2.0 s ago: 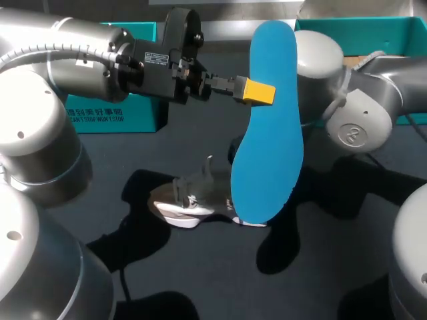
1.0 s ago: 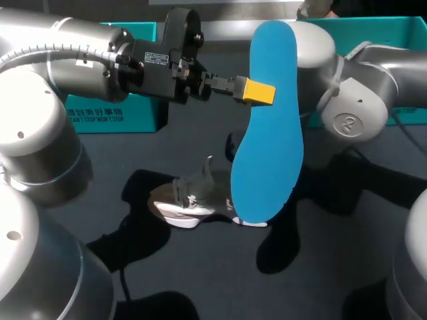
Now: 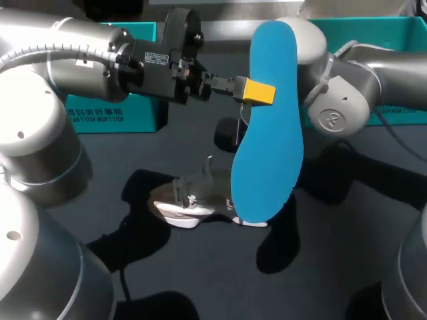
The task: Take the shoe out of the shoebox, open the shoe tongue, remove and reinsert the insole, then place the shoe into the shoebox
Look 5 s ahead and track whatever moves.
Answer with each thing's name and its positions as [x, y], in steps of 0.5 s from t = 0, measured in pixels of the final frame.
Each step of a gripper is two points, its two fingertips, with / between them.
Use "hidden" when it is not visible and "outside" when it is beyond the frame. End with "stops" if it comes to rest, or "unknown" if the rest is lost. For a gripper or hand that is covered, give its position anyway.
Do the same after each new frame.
white and beige sneaker: [208, 199] [208, 199] [204, 197] [213, 183] [223, 180] [225, 182] [222, 189] stops
robot's right gripper: [240, 191]/[242, 164] [234, 194]/[234, 184] [228, 189]/[228, 188] [237, 191]/[237, 191] [245, 189]/[246, 189] [241, 195]/[243, 195] [236, 200]/[237, 200] [225, 192]/[249, 197] [240, 189]/[268, 196] [243, 155]/[263, 168] [259, 131]/[269, 152]

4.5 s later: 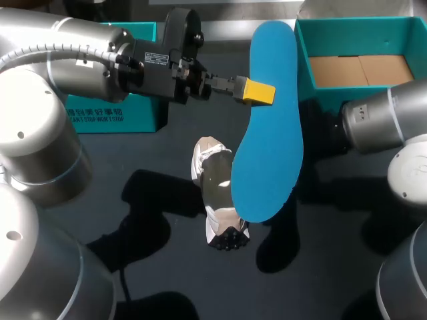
blue and black insole: [270, 129] [270, 129] [270, 129] [269, 130] [258, 129] [236, 122] [221, 116] [207, 114] [202, 125] [197, 137] [205, 139]
robot's left gripper: [274, 98]/[274, 98] [274, 98]/[274, 98] [274, 98]/[274, 98] [275, 104]/[275, 104] [260, 122]/[260, 124] [230, 116]/[229, 118] [228, 109]/[227, 112] [209, 118]/[209, 120] [207, 131]/[207, 133] [189, 151]/[189, 153] [203, 156]/[203, 157]
robot's right gripper: [243, 155]/[263, 168] [259, 131]/[269, 152] [262, 135]/[270, 156] [262, 135]/[270, 156] [262, 135]/[270, 156] [262, 135]/[270, 156] [262, 135]/[270, 156] [262, 135]/[270, 156] [264, 131]/[272, 154] [260, 115]/[267, 140] [243, 113]/[247, 133]

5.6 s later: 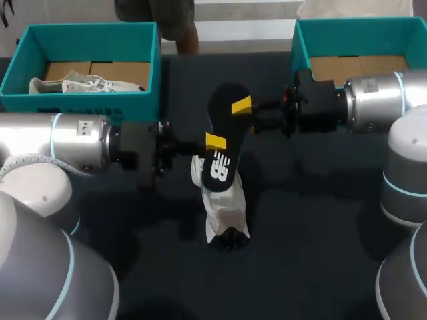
blue and black insole: [226, 134] [230, 139] [233, 143] [230, 150] [227, 153] [226, 153] [225, 153] [225, 153] [227, 153] [231, 152] [234, 151]
robot's left gripper: [225, 147]/[224, 149] [229, 149]/[229, 150] [214, 136]/[212, 154] [202, 107]/[185, 140] [211, 108]/[181, 138] [231, 108]/[193, 132] [238, 111]/[193, 123] [236, 109]/[191, 115] [243, 109]/[197, 115] [230, 112]/[186, 121] [212, 113]/[175, 131]
robot's right gripper: [232, 114]/[234, 126] [229, 121]/[230, 123] [232, 131]/[232, 133] [232, 142]/[232, 143] [227, 142]/[227, 144] [224, 142]/[225, 143] [224, 142]/[224, 143] [224, 142]/[225, 143] [224, 141]/[225, 142] [230, 139]/[230, 140] [233, 140]/[234, 141]

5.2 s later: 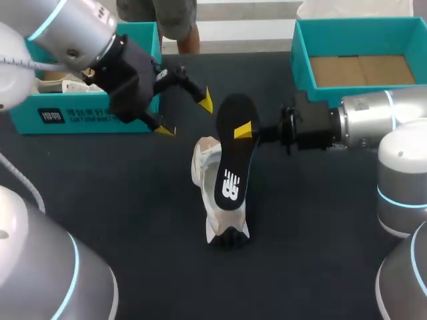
blue and black insole: [236, 150] [235, 146] [234, 146] [235, 145] [235, 144] [231, 144] [224, 145] [221, 146] [220, 147] [219, 148] [214, 154]
robot's left gripper: [209, 112]/[176, 133] [204, 109]/[179, 134] [203, 109]/[186, 136] [203, 111]/[189, 139] [204, 113]/[189, 141] [213, 112]/[199, 138] [217, 111]/[208, 137] [222, 117]/[220, 128] [227, 118]/[226, 124] [231, 122]/[231, 124] [229, 126]/[229, 128]
robot's right gripper: [234, 138]/[235, 140] [235, 134]/[235, 135] [234, 135]/[235, 136] [235, 134]/[235, 135] [235, 132]/[235, 133] [232, 133]/[232, 134] [223, 133]/[223, 134] [221, 133]/[221, 134] [219, 133]/[219, 135] [218, 134]/[218, 136] [225, 132]/[227, 143]

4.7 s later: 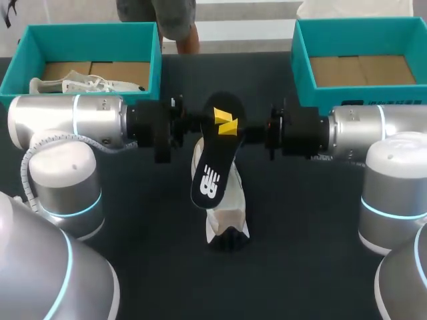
blue and black insole: [218, 149] [211, 158] [206, 161] [206, 162] [204, 163] [194, 171] [177, 185] [178, 194] [183, 216] [187, 220] [191, 217]
robot's left gripper: [231, 122]/[231, 124] [227, 130]/[226, 132] [220, 134]/[220, 136] [220, 134]/[220, 136] [220, 134]/[219, 136] [212, 140]/[212, 142] [200, 165]/[200, 168] [200, 168]/[201, 171] [207, 195]/[207, 198] [213, 200]/[213, 203] [214, 198]/[214, 201]
robot's right gripper: [218, 134]/[219, 136] [234, 135]/[237, 151] [245, 137]/[255, 156] [242, 146]/[253, 157] [250, 167]/[259, 157] [261, 163]/[270, 137] [269, 182]/[272, 147] [268, 189]/[272, 154] [271, 198]/[266, 163] [261, 196]/[257, 162] [255, 200]/[249, 167]

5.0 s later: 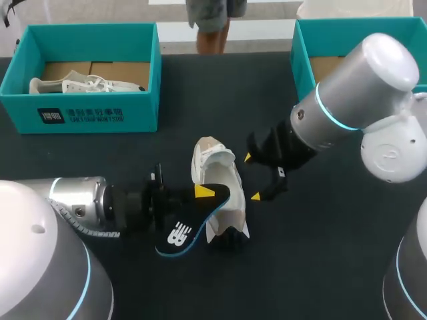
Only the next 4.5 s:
blue and black insole: [191, 217] [192, 218] [202, 215] [214, 208] [218, 205] [220, 205] [221, 206] [221, 206] [220, 202] [220, 194]
robot's left gripper: [214, 198]/[214, 201] [214, 198]/[214, 201] [221, 197]/[221, 200] [230, 195]/[230, 198] [229, 193]/[229, 196] [227, 189]/[227, 192] [231, 179]/[231, 196] [232, 179]/[232, 197] [225, 197]/[225, 201] [223, 193]/[223, 196]

